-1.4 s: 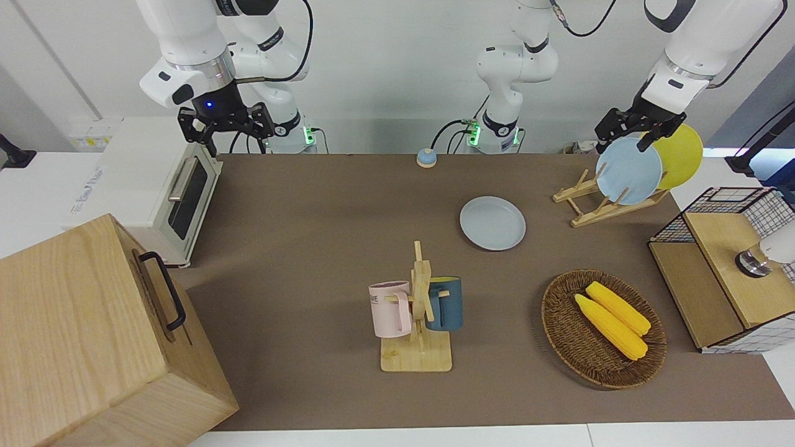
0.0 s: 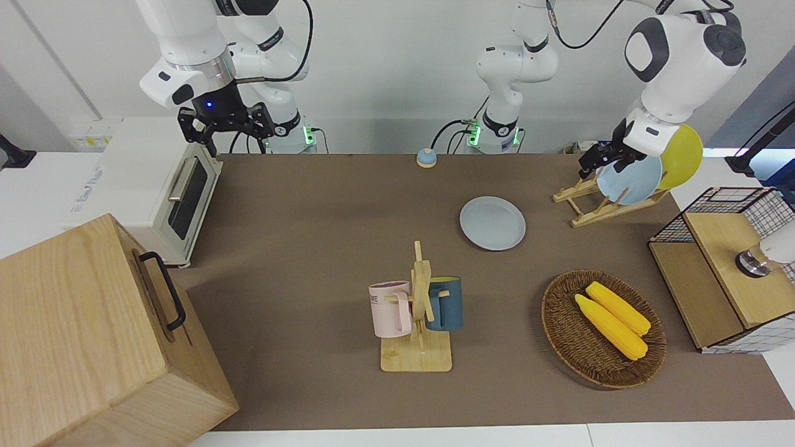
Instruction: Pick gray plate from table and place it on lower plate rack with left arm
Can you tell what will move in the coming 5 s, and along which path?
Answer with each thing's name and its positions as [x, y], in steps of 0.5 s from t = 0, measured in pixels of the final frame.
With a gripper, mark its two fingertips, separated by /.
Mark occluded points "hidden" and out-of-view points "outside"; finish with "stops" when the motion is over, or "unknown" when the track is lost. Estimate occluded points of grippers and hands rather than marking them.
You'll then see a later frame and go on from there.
gray plate: [492, 223] [492, 223] [492, 223] [492, 223] [493, 223] [494, 227] [494, 231] [507, 227] [524, 218] [549, 207] [585, 193]
robot's left gripper: [583, 176]/[615, 170] [547, 199]/[575, 193] [524, 211]/[550, 203] [517, 220]/[542, 211] [506, 225]/[528, 216] [515, 223]/[520, 221] [515, 222]/[518, 221] [531, 217]/[533, 215] [550, 205]/[552, 204] [575, 190]/[578, 188] [615, 171]/[618, 169]

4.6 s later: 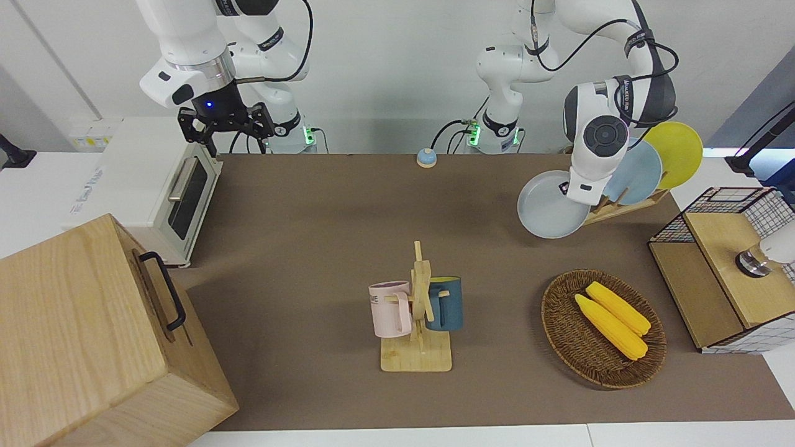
gray plate: [554, 205] [591, 191] [604, 186] [599, 181] [597, 181] [594, 182] stops
robot's left gripper: [582, 186]/[585, 185] [622, 168]/[625, 167] [632, 162]/[632, 161] [624, 161]/[625, 161] [623, 159]/[623, 159] [620, 161]/[620, 161] [614, 170]/[620, 167] [591, 183]/[618, 166] [576, 179]/[607, 157] [594, 181]/[619, 160] [605, 171]/[637, 161]

